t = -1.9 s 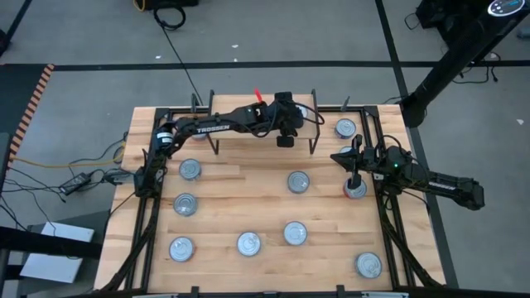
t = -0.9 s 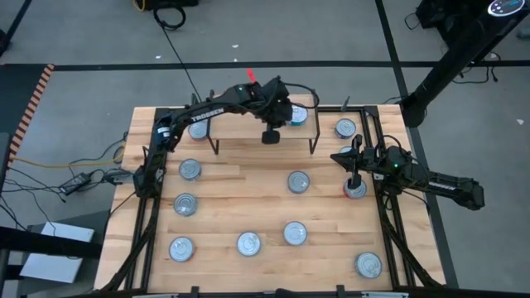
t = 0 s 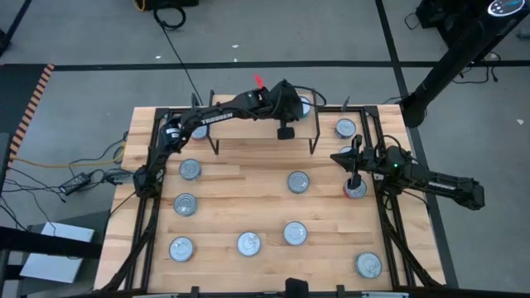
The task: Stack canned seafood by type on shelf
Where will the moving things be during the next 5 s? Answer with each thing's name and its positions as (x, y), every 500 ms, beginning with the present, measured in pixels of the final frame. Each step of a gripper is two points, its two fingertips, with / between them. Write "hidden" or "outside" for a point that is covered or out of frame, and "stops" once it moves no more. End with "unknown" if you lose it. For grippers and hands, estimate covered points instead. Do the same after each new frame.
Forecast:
robot's left gripper: (296, 114)/(296, 114) (298, 113)/(298, 113) (299, 114)/(299, 114) (303, 112)/(303, 112) (308, 113)/(308, 113) (325, 122)/(325, 122) (325, 141)/(325, 141) (289, 167)/(289, 167) (261, 184)/(261, 184) stops
robot's right gripper: (330, 157)/(330, 155) (330, 157)/(330, 155) (330, 157)/(330, 155) (330, 157)/(330, 155) (330, 157)/(330, 155) (330, 157)/(330, 155) (330, 157)/(330, 155) (330, 157)/(330, 155) (333, 154)/(333, 153) (327, 159)/(327, 159) (310, 179)/(310, 178)

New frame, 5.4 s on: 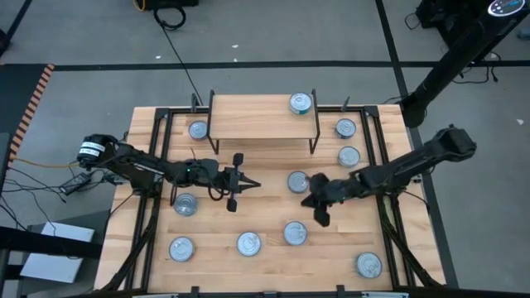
red-labelled can: (295, 233) (295, 233) (294, 233) (291, 226) (285, 206) (283, 203) (279, 208) (277, 210) (277, 209) (277, 206) (276, 203)
robot's left gripper: (260, 185)/(260, 185) (261, 185)/(260, 185) (261, 185)/(261, 185) (261, 183)/(261, 184) (260, 179)/(260, 179) (260, 177)/(260, 178) (260, 177)/(260, 178) (260, 187)/(260, 192) (264, 198)/(263, 212) stops
robot's right gripper: (301, 205)/(301, 203) (295, 225)/(297, 218) (295, 224)/(296, 221) (293, 217)/(293, 216) (287, 198)/(287, 198) (286, 199)/(286, 199) (285, 210)/(285, 207) (284, 211)/(285, 204) (284, 208)/(284, 200) (284, 205)/(284, 194) (276, 197)/(277, 188)

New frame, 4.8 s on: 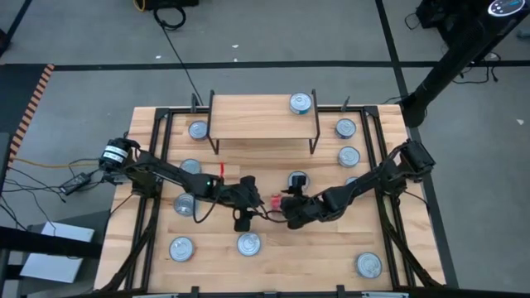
red-labelled can: (277, 204) (276, 203) (274, 203) (275, 203) (274, 202) (273, 201) (271, 199) (265, 152) (263, 116) (262, 105) (262, 106)
robot's left gripper: (264, 203)/(263, 213) (261, 199)/(260, 207) (262, 194)/(261, 203) (260, 190)/(260, 199) (256, 183)/(256, 192) stops
robot's right gripper: (281, 201)/(282, 191) (281, 193)/(283, 182) (281, 211)/(284, 195) (277, 210)/(279, 195) (277, 206)/(278, 196) (277, 207)/(278, 194) (276, 203)/(276, 195) (270, 157)/(271, 149) (266, 113)/(267, 106) (262, 109)/(262, 103) (263, 112)/(264, 100)

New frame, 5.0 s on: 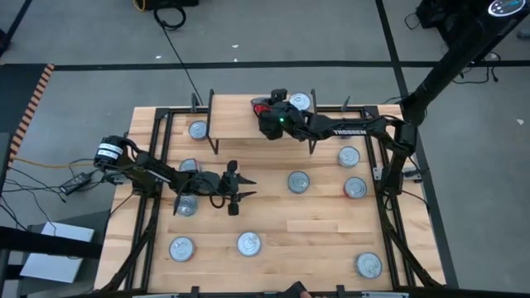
robot's right gripper: (263, 112)/(264, 100) (260, 115)/(262, 103) (265, 108)/(265, 107) (270, 116)/(270, 116) (266, 114)/(266, 114) (263, 118)/(263, 117) (263, 113)/(263, 113) (263, 111)/(263, 110) (268, 135)/(268, 135) (261, 161)/(261, 161) (279, 174)/(279, 174)

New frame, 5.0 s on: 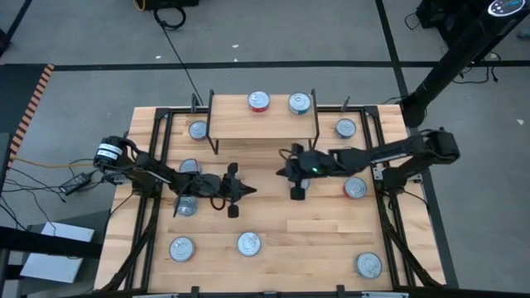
blue-labelled can: (190, 170) (190, 170) (190, 170) (190, 170) (190, 170) hidden hidden (243, 196) (257, 202) (261, 208) (265, 207)
robot's left gripper: (256, 191)/(256, 191) (244, 197)/(244, 197) (212, 187)/(212, 187) (196, 180)/(199, 184) (193, 173)/(198, 178) (195, 177)/(196, 178) (216, 189)/(216, 189) (241, 203)/(241, 203) (252, 207)/(252, 207) (258, 210)/(258, 210) (259, 208)/(259, 208)
robot's right gripper: (276, 174)/(276, 174) (297, 181)/(297, 181) (296, 183)/(296, 183) (295, 182)/(295, 182) (294, 179)/(294, 178) (294, 179)/(294, 178) (294, 179)/(294, 179) (294, 180)/(294, 180) (293, 184)/(293, 184) stops

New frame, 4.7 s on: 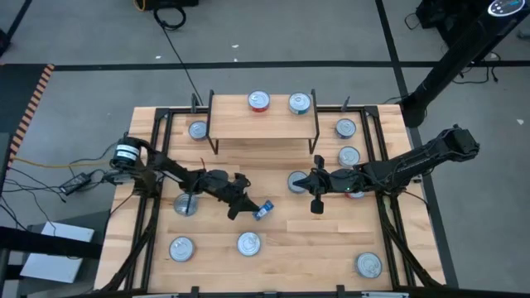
blue-labelled can: (263, 210) (266, 206) (268, 203) (267, 198) (266, 194) (265, 193) (264, 192) (262, 192) (259, 194) (253, 186) (239, 164)
robot's left gripper: (259, 209)/(259, 209) (259, 208)/(259, 209) (261, 203)/(259, 209) (262, 199)/(261, 208) (259, 192)/(260, 202) (259, 192)/(260, 202) (259, 190)/(262, 203) (257, 186)/(260, 201) (258, 193)/(259, 202) (248, 184)/(249, 192) (234, 164)/(237, 171)
robot's right gripper: (293, 184)/(293, 184) (293, 184)/(293, 184) (289, 200)/(289, 199) (275, 209)/(275, 209) (264, 200)/(264, 199) (272, 202)/(272, 201) (264, 201)/(264, 200) (261, 203)/(261, 202) (264, 200)/(264, 199) (261, 186)/(261, 184) (261, 167)/(261, 166)

